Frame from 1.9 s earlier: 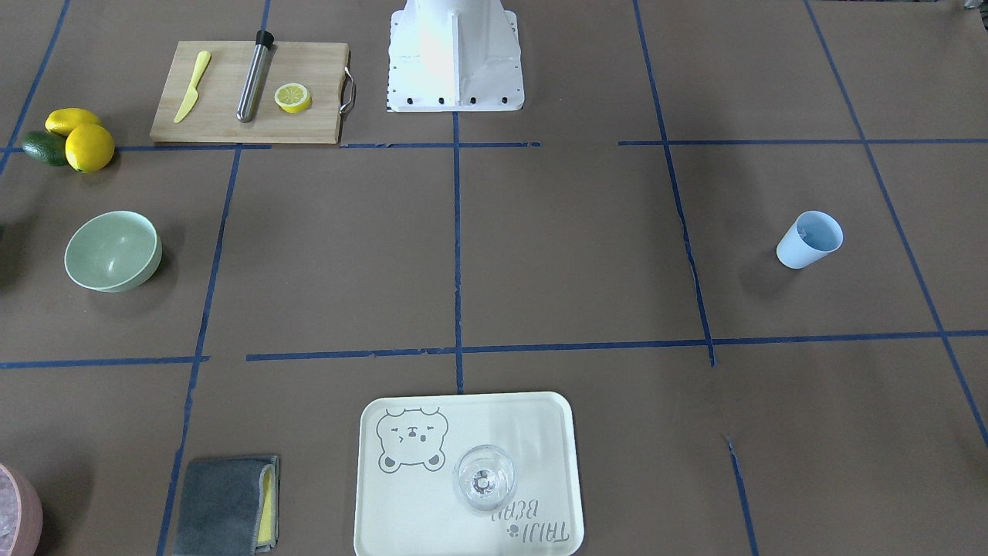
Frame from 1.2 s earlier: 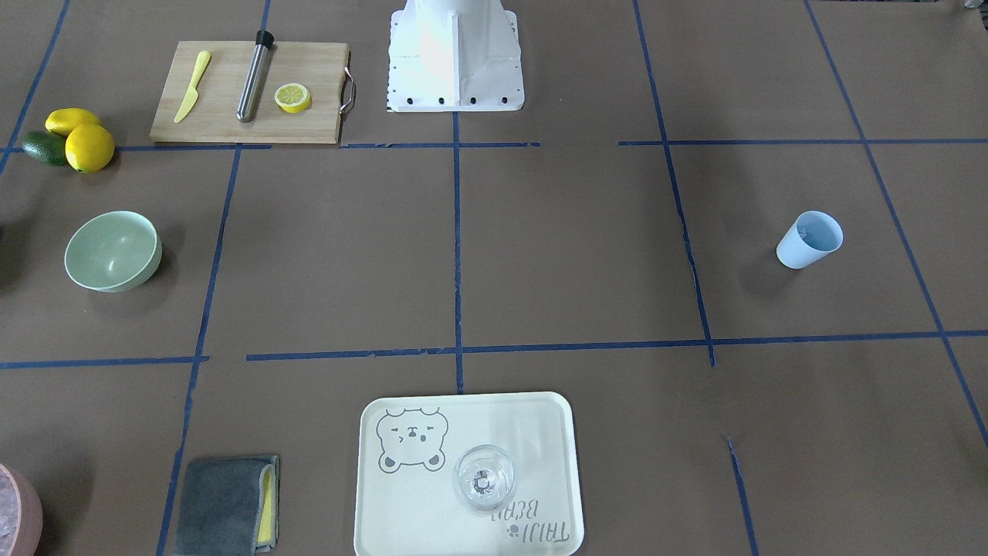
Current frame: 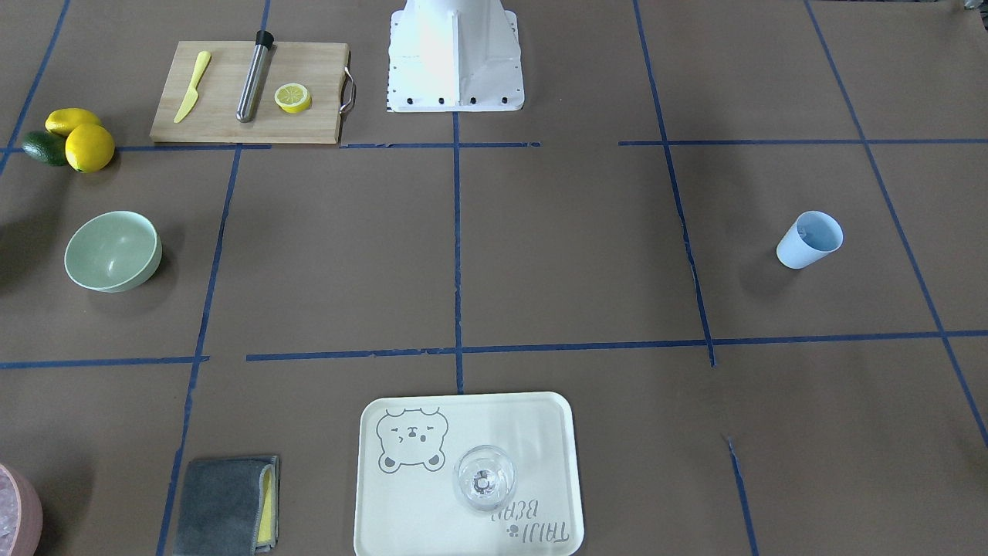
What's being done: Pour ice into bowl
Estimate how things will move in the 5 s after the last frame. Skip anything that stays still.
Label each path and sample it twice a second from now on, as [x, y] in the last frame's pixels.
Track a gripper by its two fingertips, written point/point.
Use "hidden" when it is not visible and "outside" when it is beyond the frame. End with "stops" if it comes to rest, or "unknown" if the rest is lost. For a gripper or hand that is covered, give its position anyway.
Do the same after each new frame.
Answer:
green bowl: [113, 252] [113, 252] [113, 252] [122, 253] [157, 258] [192, 263] [334, 263] [446, 258] [531, 252] [573, 248] [571, 247]
robot's right gripper: outside [15, 239]/outside [79, 262]/[19, 282] [88, 268]/[50, 282] [77, 273]/[74, 275] [135, 278]/[132, 279] [301, 282]/[299, 283] [453, 257]/[450, 257] [531, 254]/[529, 254] [536, 252]/[532, 252] [558, 250]/[512, 253]

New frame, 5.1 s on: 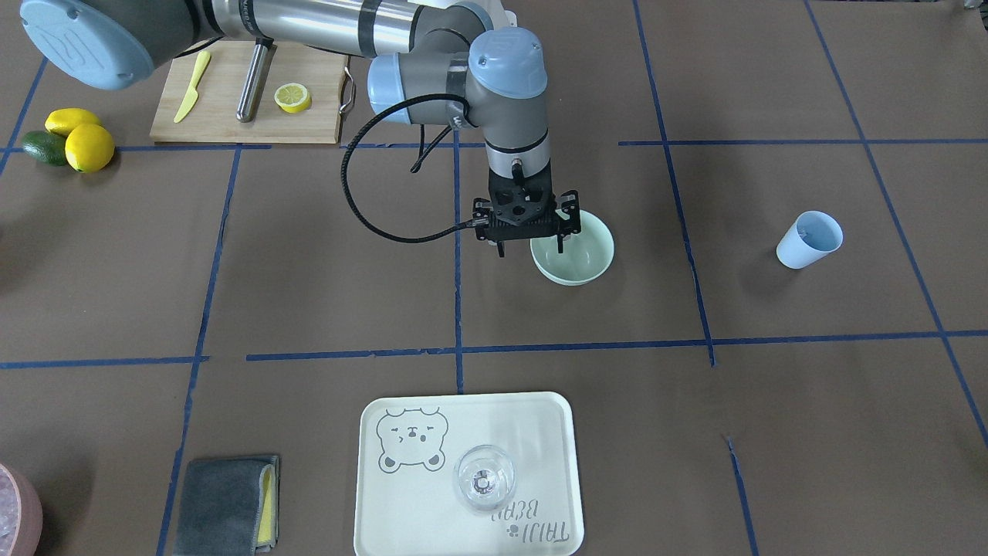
robot's left gripper: outside outside outside outside/[979, 204] [937, 239]/[870, 224] [867, 210]/[810, 204] [853, 206]/[802, 207] [850, 215]/[800, 218] [837, 230]/[788, 233] [821, 244]/[773, 248] [835, 254]/[787, 260]
robot's right gripper: [556, 253]/[504, 256] [415, 295]/[350, 308] [147, 335]/[70, 366] outside outside outside stops

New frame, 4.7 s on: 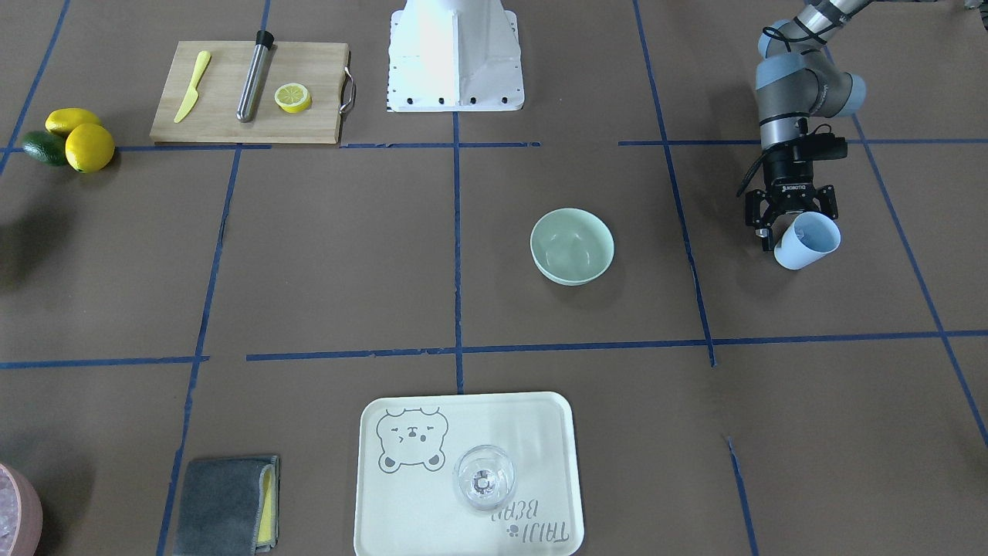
light blue cup: [806, 241] [811, 244] [815, 247] [813, 246] [792, 239] [747, 224] [712, 224] [681, 227] [651, 230] [643, 235] [636, 239]
ice cubes: hidden hidden hidden hidden hidden [736, 226] [713, 230] [696, 233] hidden hidden hidden
robot's left gripper: [819, 248]/[772, 252] [842, 256]/[794, 262] [837, 262]/[792, 268] [830, 266]/[792, 272] [816, 264]/[779, 267] [766, 252]/[722, 247] [733, 246]/[686, 246] [695, 255]/[660, 262] [665, 251]/[642, 260] [645, 256]/[632, 266] [640, 258]/[635, 268]

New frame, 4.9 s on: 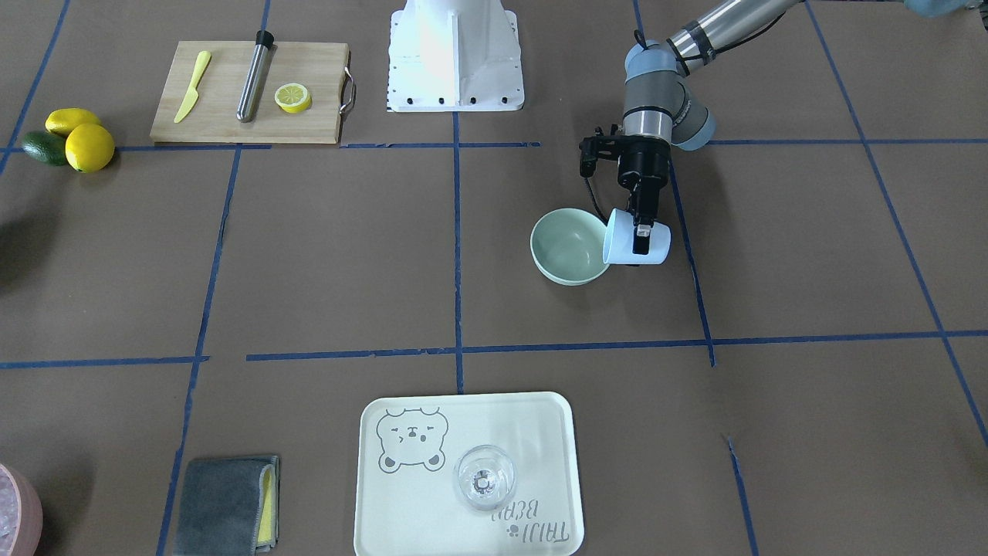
light blue cup: [636, 239] [637, 238] [638, 237] [638, 235] [637, 231] [636, 228] [623, 205] [606, 177] [589, 149] [587, 129] [645, 136]
robot's left gripper: [640, 258]/[634, 268] [639, 257]/[638, 268] [639, 257]/[638, 268] [638, 252]/[642, 265] [635, 244]/[644, 258] [635, 244]/[644, 258] [637, 234]/[643, 252] [638, 210]/[615, 227] [604, 184]/[562, 178] [590, 161]/[549, 141] [641, 175]/[600, 160]

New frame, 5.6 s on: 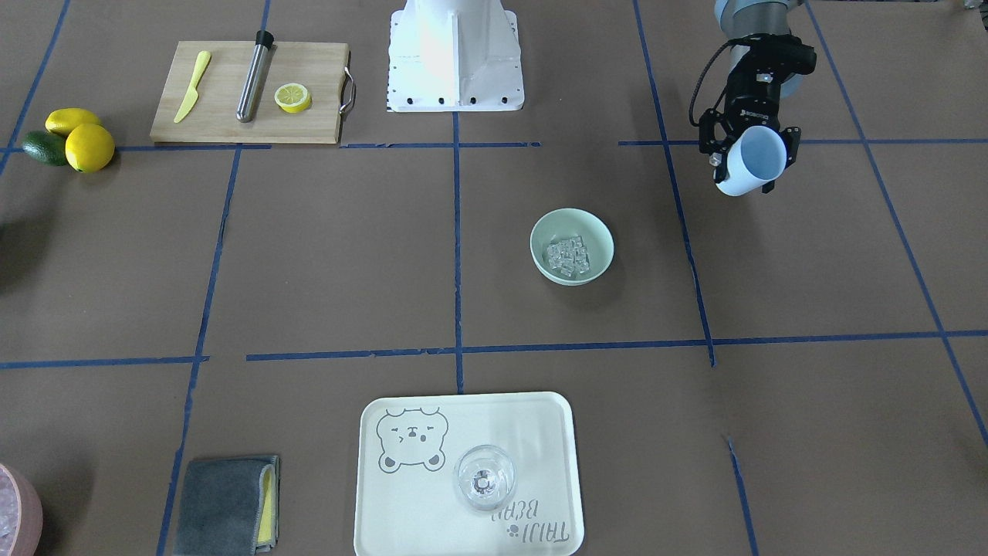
light blue cup: [750, 161] [794, 180] [834, 199] [832, 210] [831, 221] [831, 231] [832, 240] [834, 249] stops
robot's left gripper: [760, 193]/[718, 184] [818, 204]/[780, 197] [848, 225]/[811, 222] [854, 239]/[816, 240] [849, 246]/[810, 248] [852, 252]/[813, 255] [853, 266]/[814, 271] [853, 269]/[815, 275] [853, 267]/[810, 274] [856, 262]/[803, 270] [873, 259]/[821, 265]

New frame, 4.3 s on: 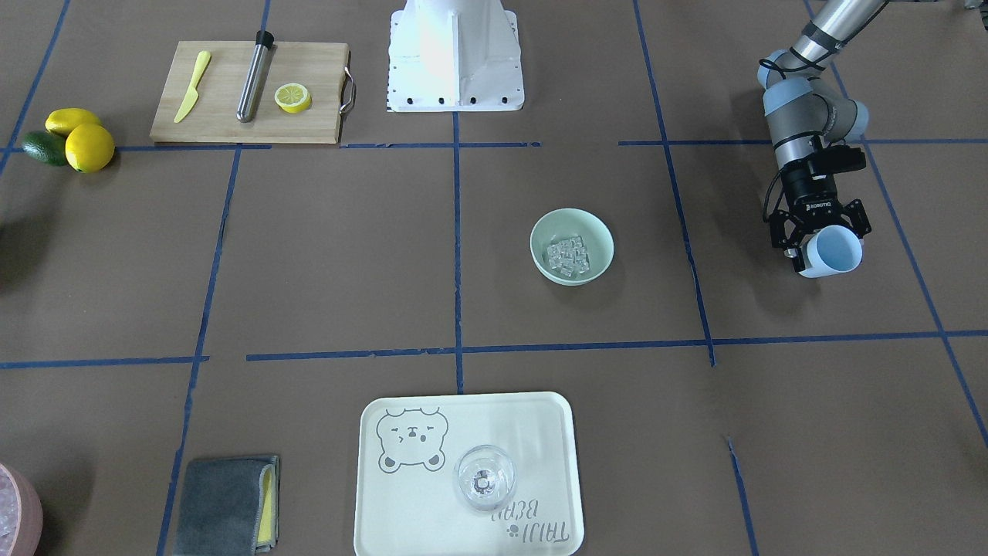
robot's left gripper: [856, 263]/[804, 271] [860, 260]/[808, 267] [898, 258]/[843, 266] [965, 269]/[894, 275] outside/[982, 288] outside outside outside outside stops
robot's right gripper: outside outside outside outside outside outside [175, 267]/[113, 302] [359, 236]/[301, 267] [500, 209]/[442, 228] [560, 238]/[507, 247] [549, 253]/[506, 258]

